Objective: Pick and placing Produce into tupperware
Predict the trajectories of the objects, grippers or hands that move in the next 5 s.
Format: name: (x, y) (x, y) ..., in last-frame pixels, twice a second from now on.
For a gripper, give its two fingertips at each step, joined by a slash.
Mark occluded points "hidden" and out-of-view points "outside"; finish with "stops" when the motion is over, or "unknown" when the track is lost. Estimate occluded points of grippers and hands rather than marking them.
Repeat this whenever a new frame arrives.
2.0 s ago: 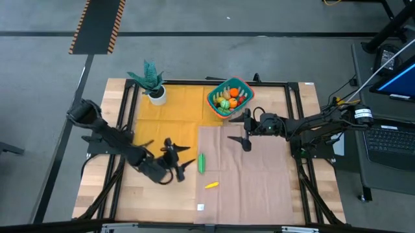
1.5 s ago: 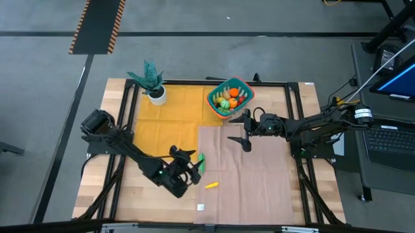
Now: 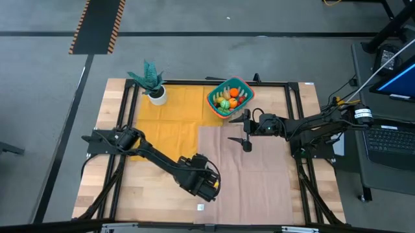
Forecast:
green toy cucumber: hidden hidden hidden hidden hidden hidden hidden (202, 160) (204, 166) (209, 171) (214, 168)
robot's left gripper: (197, 161)/(207, 166) (197, 160)/(207, 164) (197, 162)/(207, 166) (197, 163)/(205, 166) (198, 164)/(205, 167) (198, 164)/(204, 167) (196, 163)/(201, 166) (194, 157)/(198, 160) (198, 160)/(202, 164) (205, 168)/(209, 172) (217, 169)/(219, 173)
robot's right gripper: (228, 138)/(229, 122) (228, 138)/(229, 123) (229, 138)/(229, 123) (229, 139)/(229, 123) (229, 139)/(229, 123) (229, 139)/(229, 123) (229, 138)/(229, 123) (229, 138)/(229, 123) (229, 142)/(228, 126) (230, 147)/(227, 131) (231, 153)/(227, 137)

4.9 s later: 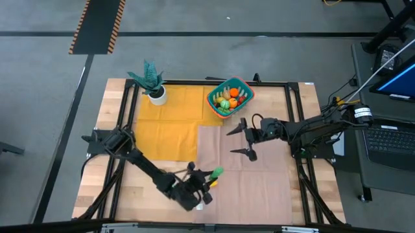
green toy cucumber: (216, 173) (207, 155) (208, 143) (210, 137) (211, 136) (211, 137) (211, 136) (212, 135) (212, 131) (213, 127) (217, 111)
robot's left gripper: (214, 172)/(217, 177) (210, 153)/(211, 158) (209, 140)/(210, 145) (212, 135)/(212, 140) (212, 135)/(212, 140) (212, 135)/(212, 140) (212, 136)/(212, 141) (212, 135)/(212, 143) (212, 133)/(212, 142) (208, 123)/(210, 133) (193, 122)/(195, 131)
robot's right gripper: (230, 151)/(227, 135) (231, 154)/(227, 138) (228, 147)/(226, 131) (227, 144)/(226, 127) (220, 144)/(220, 127) (209, 145)/(207, 128) (207, 142)/(206, 133) (207, 140)/(207, 133) (207, 140)/(207, 133) (207, 132)/(207, 126) (209, 119)/(210, 113)

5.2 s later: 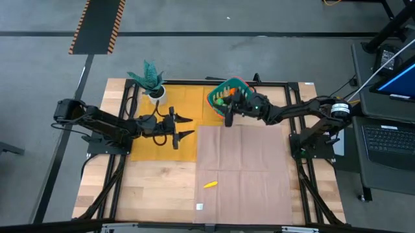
green toy cucumber: (220, 102) (223, 96) (227, 89) (230, 85) (232, 86) (231, 90) (232, 93) (233, 100) stops
robot's left gripper: (193, 121)/(195, 130) (193, 121)/(195, 131) (192, 124)/(194, 133) (192, 124)/(193, 133) (192, 125)/(193, 135) (192, 125)/(193, 135) (192, 125)/(193, 135) (192, 125)/(193, 135) (192, 125)/(193, 135) (190, 126)/(190, 136) (187, 129)/(187, 139)
robot's right gripper: (213, 106)/(214, 101) (221, 90)/(224, 86) (222, 88)/(226, 85) (226, 89)/(229, 86) (228, 91)/(231, 88) (227, 96)/(231, 93) (227, 97)/(230, 94) (226, 97)/(231, 93) (226, 97)/(231, 93) (225, 102)/(228, 95) (225, 128)/(226, 120)

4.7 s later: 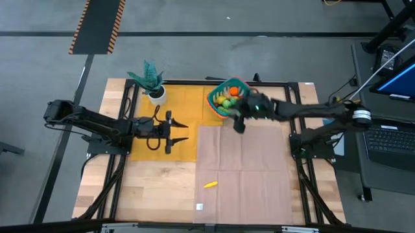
robot's right gripper: (226, 113)/(228, 106) (225, 130)/(227, 122) (225, 131)/(226, 123) (225, 146)/(225, 137) (228, 162)/(228, 153) (222, 180)/(220, 171) (214, 191)/(213, 183) (213, 192)/(212, 183) (211, 189)/(211, 180) stops

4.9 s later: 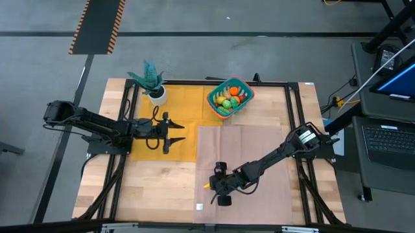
yellow toy vegetable: (211, 184) (210, 184) (210, 184) (209, 175) (213, 157) (222, 148) (232, 138) (238, 127) (238, 111) (232, 97) (226, 94)
robot's left gripper: (185, 128)/(186, 138) (185, 128)/(186, 138) (185, 128)/(186, 138) (185, 128)/(186, 138) (185, 128)/(186, 137) (185, 128)/(186, 137) (186, 123)/(187, 133) (185, 112)/(187, 122) (181, 102)/(185, 111) stops
robot's right gripper: (211, 188)/(211, 182) (211, 188)/(211, 182) (211, 186)/(211, 184) (210, 183)/(210, 182) (214, 149)/(214, 149) (232, 135)/(232, 134) (236, 137)/(236, 137) (237, 126)/(237, 126) (242, 108)/(243, 108) (232, 99)/(233, 98) (223, 92)/(223, 92)

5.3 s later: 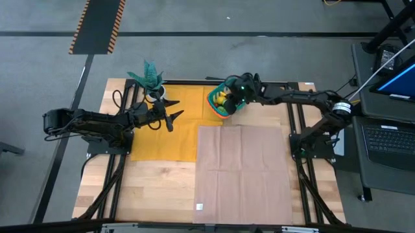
robot's left gripper: (180, 102)/(184, 110) (180, 103)/(184, 112) (180, 103)/(184, 112) (180, 103)/(184, 112) (180, 102)/(183, 111) (177, 106)/(179, 116) (162, 110)/(164, 120) stops
robot's right gripper: (226, 96)/(226, 96) (226, 96)/(226, 96) (224, 100)/(224, 100) (222, 101)/(224, 98) (220, 102)/(225, 96) (219, 102)/(224, 95) (215, 107)/(220, 100) (208, 110)/(212, 102) (197, 112)/(199, 103) (190, 119)/(193, 109) (195, 125)/(197, 115)

